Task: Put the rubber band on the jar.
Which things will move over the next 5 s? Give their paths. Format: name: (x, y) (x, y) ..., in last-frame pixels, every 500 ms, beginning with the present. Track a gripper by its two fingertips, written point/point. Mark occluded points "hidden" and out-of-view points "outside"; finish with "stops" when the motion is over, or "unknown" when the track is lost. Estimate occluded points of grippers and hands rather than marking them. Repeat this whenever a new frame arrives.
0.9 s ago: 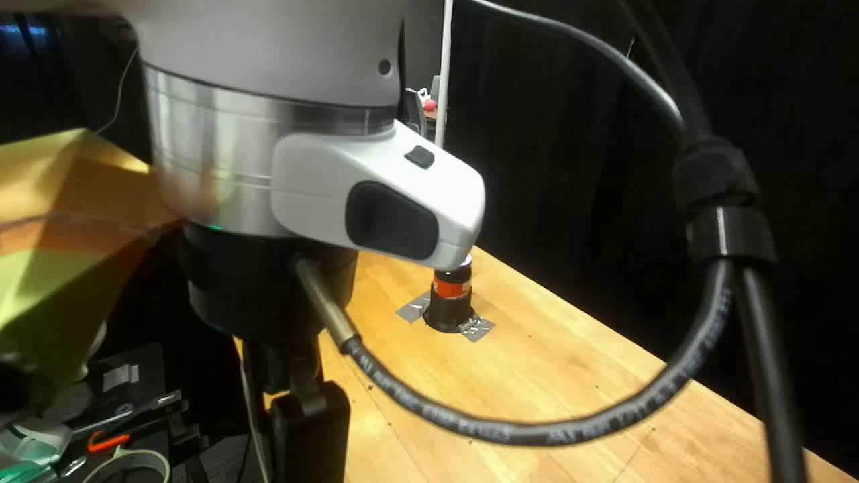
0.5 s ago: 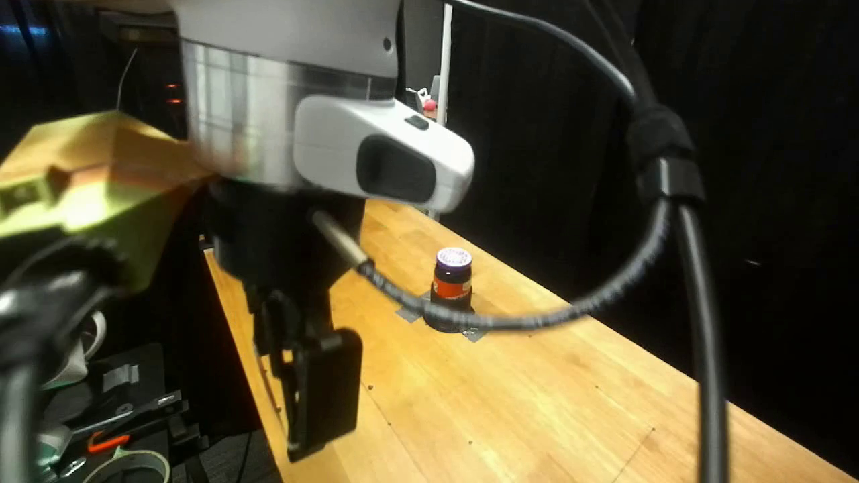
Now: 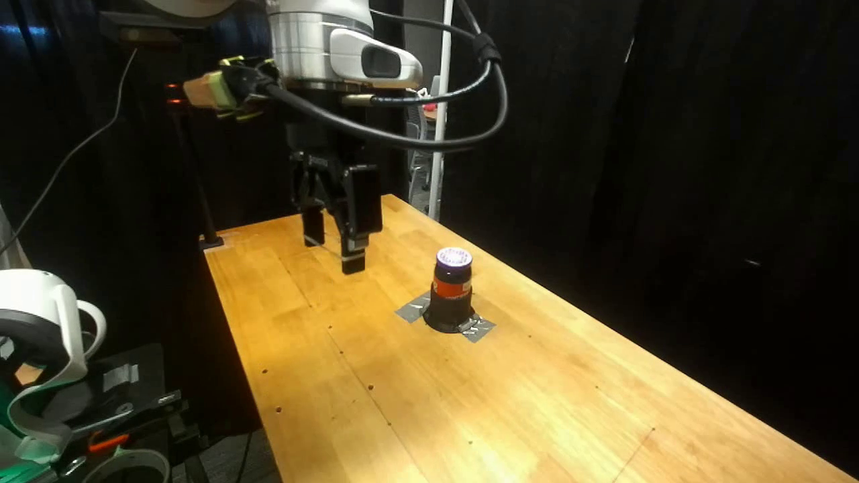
thin rubber band: (333, 248) (403, 223) (431, 227) (448, 237) (458, 251) (462, 261) (466, 262) (472, 263) (456, 271) (450, 271) (449, 278)
gripper: (354, 273)/(317, 248) (424, 241)/(389, 222) (453, 248)/(419, 228) (467, 248)/(431, 231) (477, 264)/(441, 246) (481, 279)/(445, 260) (484, 276)/(448, 258) (492, 276)/(457, 258) (474, 286)/(439, 267) (468, 287)/(433, 267) (452, 296)/(428, 279)

